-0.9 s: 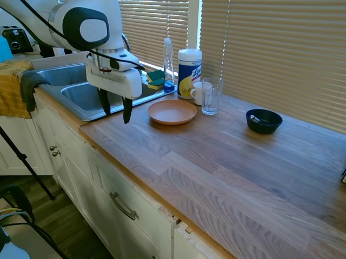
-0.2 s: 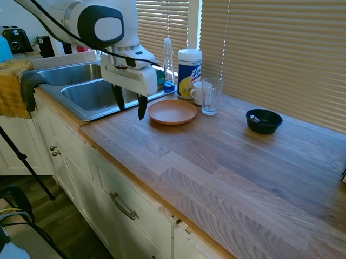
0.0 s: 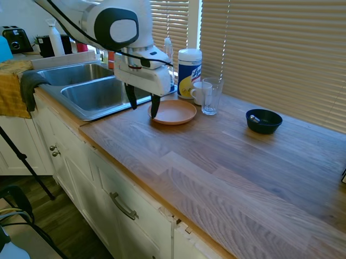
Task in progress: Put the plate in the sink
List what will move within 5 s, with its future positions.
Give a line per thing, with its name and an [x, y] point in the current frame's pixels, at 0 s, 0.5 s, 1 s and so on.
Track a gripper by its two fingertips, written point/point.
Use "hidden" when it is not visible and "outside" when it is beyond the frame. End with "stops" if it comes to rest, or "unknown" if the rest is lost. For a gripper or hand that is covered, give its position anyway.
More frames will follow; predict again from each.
orange plate: [172, 112] [172, 112] [172, 112] [172, 112] [170, 111] [167, 110] [163, 109] [157, 103] [150, 96] [139, 87] [117, 74]
gripper: [153, 115]/[135, 108] [183, 112]/[164, 104] [198, 115]/[179, 108] [194, 117]/[175, 109] [190, 118]/[171, 110] [187, 116]/[171, 110] [182, 117]/[174, 113] [177, 115]/[176, 114] [174, 111]/[174, 111] [154, 84]/[154, 84] [136, 74]/[136, 74]

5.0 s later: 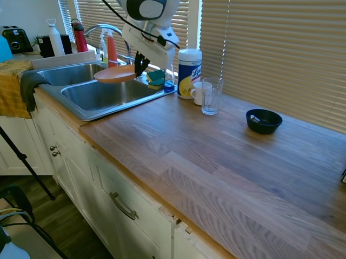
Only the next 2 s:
orange plate: [117, 74] [105, 79] [104, 86] [101, 101] hidden
gripper: [136, 74]/[136, 74] [121, 74]/[121, 74] [120, 82]/[120, 82] [117, 96]/[117, 96] [120, 106]/[120, 106]

